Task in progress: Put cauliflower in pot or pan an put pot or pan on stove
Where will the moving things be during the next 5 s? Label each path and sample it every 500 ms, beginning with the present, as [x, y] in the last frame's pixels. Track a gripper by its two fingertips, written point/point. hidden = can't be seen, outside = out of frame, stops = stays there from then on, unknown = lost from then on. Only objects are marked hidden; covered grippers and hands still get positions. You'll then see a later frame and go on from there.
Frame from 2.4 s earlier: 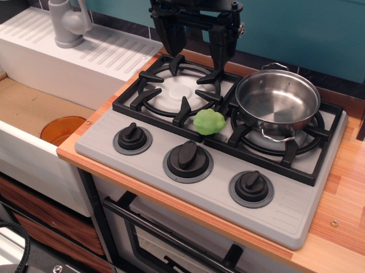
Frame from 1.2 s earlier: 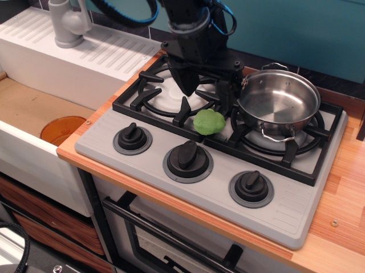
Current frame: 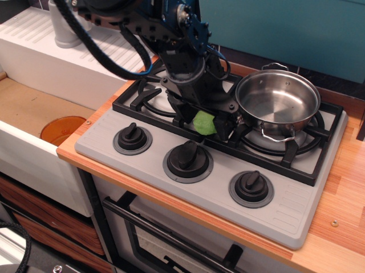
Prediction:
green toy cauliflower: [207, 122] [203, 98] [199, 74] [215, 60] [250, 68] [275, 77] [283, 113] stops
black robot gripper: [188, 122]/[224, 140] [186, 100]/[219, 114] [183, 78]/[215, 88] [200, 65]/[232, 74] [236, 72]/[267, 81] [260, 81]/[292, 89] [273, 90]/[322, 103] [257, 71]/[308, 85] [212, 30]/[257, 43] [212, 46]/[255, 61] [212, 63]/[253, 78]

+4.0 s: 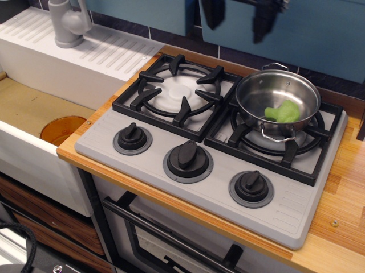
green toy cauliflower: [283, 113] [283, 113] [283, 113] [283, 113] [283, 113] [283, 115] [283, 118] [286, 119] [262, 87] [224, 67] [199, 74]
steel pot with two handles: [277, 103] [277, 103] [277, 103] [277, 103] [277, 103] [278, 106] [278, 108] [280, 107] [254, 75] [214, 54] [188, 65]
black robot gripper: [212, 30]/[257, 43] [212, 46]/[255, 61] [212, 63]/[253, 78] [212, 78]/[252, 95] [213, 92]/[250, 110] [221, 96]/[247, 110] [229, 101]/[244, 109] [236, 96]/[247, 101] [215, 64]/[223, 68] [180, 47]/[187, 51] [155, 62]/[162, 66]

